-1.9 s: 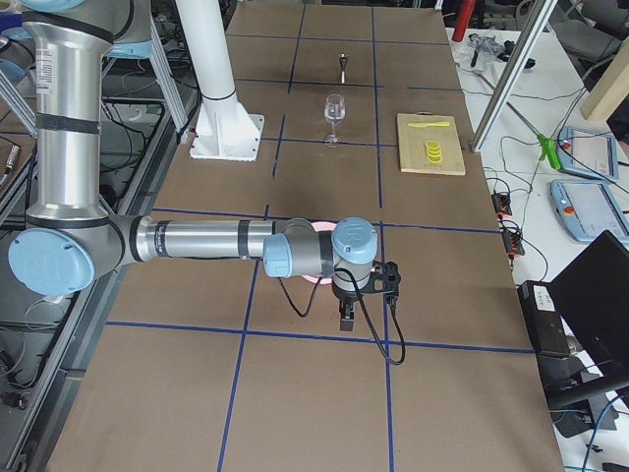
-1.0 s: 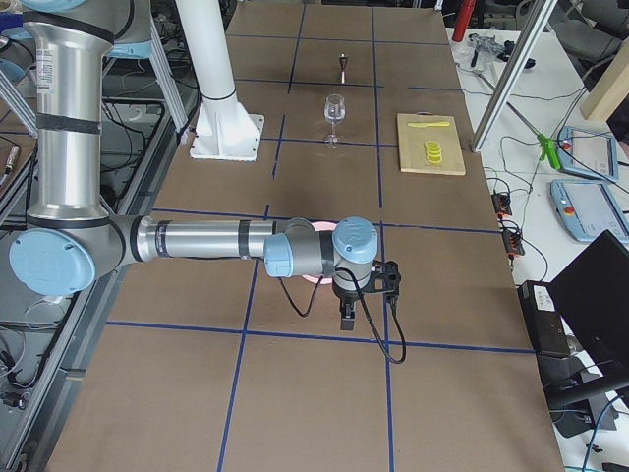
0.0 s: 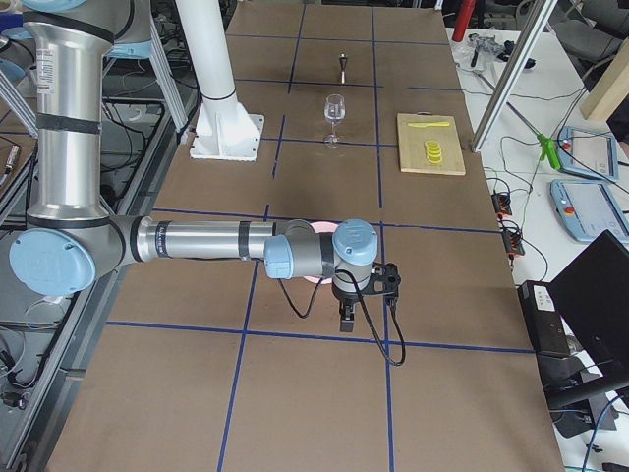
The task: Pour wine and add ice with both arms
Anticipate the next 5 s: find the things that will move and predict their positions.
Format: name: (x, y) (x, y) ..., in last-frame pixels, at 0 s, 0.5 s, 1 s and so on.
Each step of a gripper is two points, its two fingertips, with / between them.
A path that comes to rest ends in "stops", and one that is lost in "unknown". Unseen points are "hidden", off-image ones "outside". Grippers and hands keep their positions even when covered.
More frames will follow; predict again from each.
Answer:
robot's left gripper: outside outside outside/(348, 4) (344, 22)/(337, 27) (337, 30)/(330, 37) (332, 44)/(326, 51) (328, 52)/(322, 61) (330, 62)/(325, 73) (332, 67)/(328, 79) (339, 62)/(336, 73) (342, 63)/(340, 75)
robot's right gripper: (346, 291)/(345, 324) (347, 286)/(347, 319) (346, 272)/(349, 304) (344, 266)/(349, 297) (345, 265)/(351, 296) stops

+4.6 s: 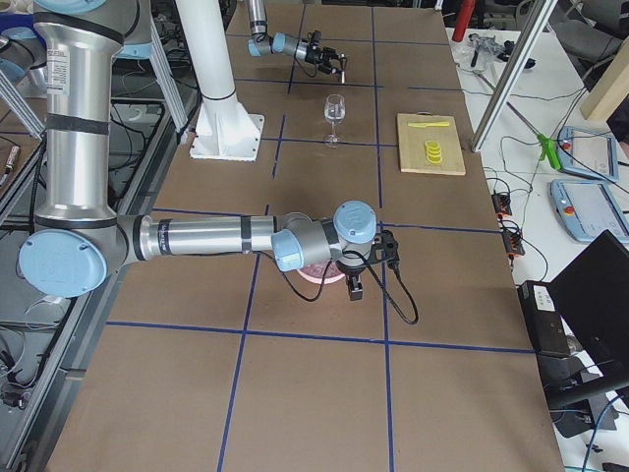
robot's left gripper: (340, 61)/(338, 73) (342, 64)/(340, 76) (344, 65)/(342, 77) (344, 68)/(343, 77) (345, 71)/(344, 76) (346, 71)/(346, 73) (347, 69)/(347, 72) stops
robot's right gripper: (345, 261)/(352, 292) (346, 261)/(352, 292) (346, 261)/(352, 291) (346, 261)/(352, 291) (346, 259)/(353, 290) (346, 257)/(353, 288) (346, 256)/(354, 287) (347, 249)/(356, 279) stops

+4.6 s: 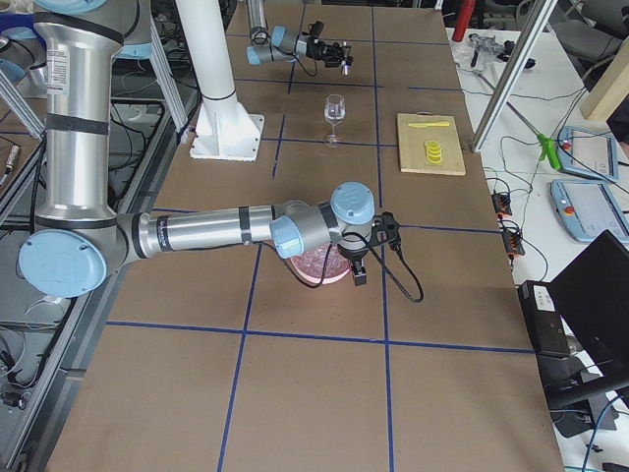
steel jigger: (346, 59) (342, 65) (339, 71) (337, 76) (333, 77) (332, 78) (337, 79) (338, 81) stops
robot's left gripper: (350, 61)/(349, 64) (348, 66)/(347, 70) (344, 76)/(342, 80) (343, 81)/(341, 85) (339, 89)/(336, 93) (340, 89)/(337, 93) (346, 88)/(342, 92) (347, 88)/(344, 92) (347, 88)/(344, 92) (349, 84)/(345, 88) (351, 82)/(347, 85)

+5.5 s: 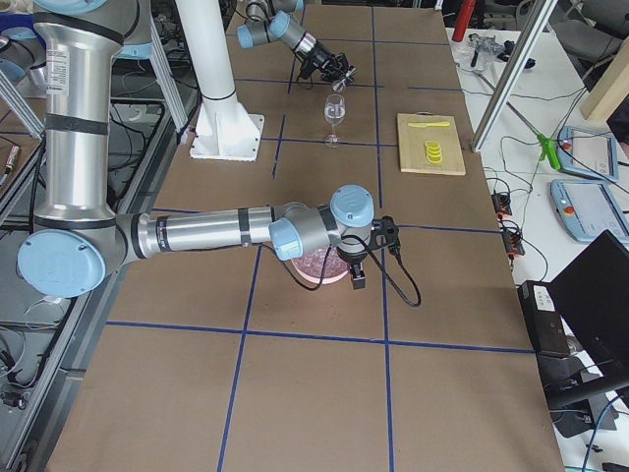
steel jigger: (344, 80) (345, 79) (342, 67) (339, 55) (337, 44) (338, 45) (339, 45) (339, 53) stops
robot's left gripper: (351, 82)/(347, 85) (351, 81)/(348, 85) (351, 78)/(348, 83) (346, 65)/(343, 70) (342, 48)/(340, 52) (342, 47)/(341, 50) (342, 50)/(340, 52) (342, 57)/(341, 59) (343, 60)/(341, 62) stops

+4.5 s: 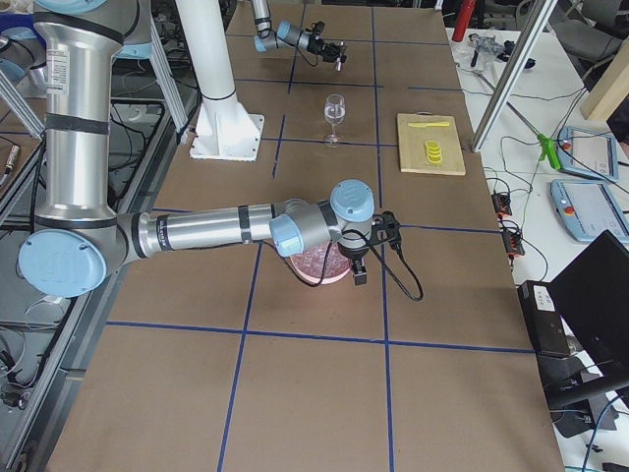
robot's left gripper: (343, 60)/(342, 62) (341, 63)/(340, 65) (339, 64)/(338, 67) (339, 65)/(338, 67) (339, 66)/(338, 68) (338, 66)/(337, 68) (338, 66)/(337, 69) (338, 64)/(335, 71) (336, 65)/(330, 74) (331, 62)/(324, 71) (323, 56)/(315, 65)

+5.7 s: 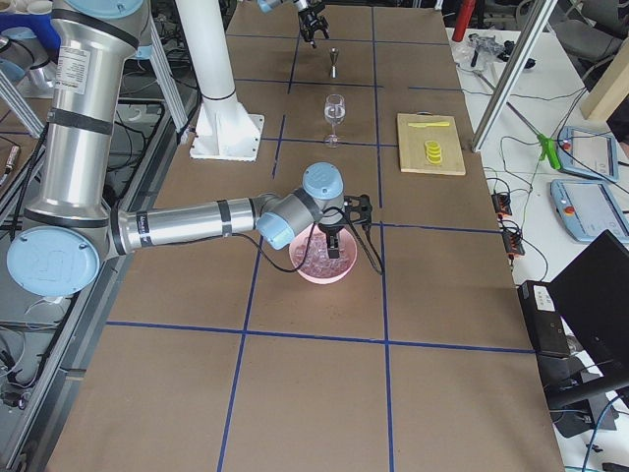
clear ice cube: (320, 263) (320, 263) (320, 263) (322, 254) (330, 224) (338, 193) (338, 156) (332, 113) (330, 98) stops
robot's left gripper: (324, 41)/(313, 50) (323, 30)/(313, 38) (323, 28)/(312, 35) stops
robot's right gripper: (334, 224)/(336, 253) (320, 235)/(322, 261) (319, 241)/(321, 265) (321, 243)/(323, 260) (323, 246)/(324, 253) (332, 208)/(332, 215) (352, 127)/(350, 133) (335, 88)/(331, 94) (330, 86)/(327, 92) (335, 88)/(331, 94) (338, 86)/(332, 97)

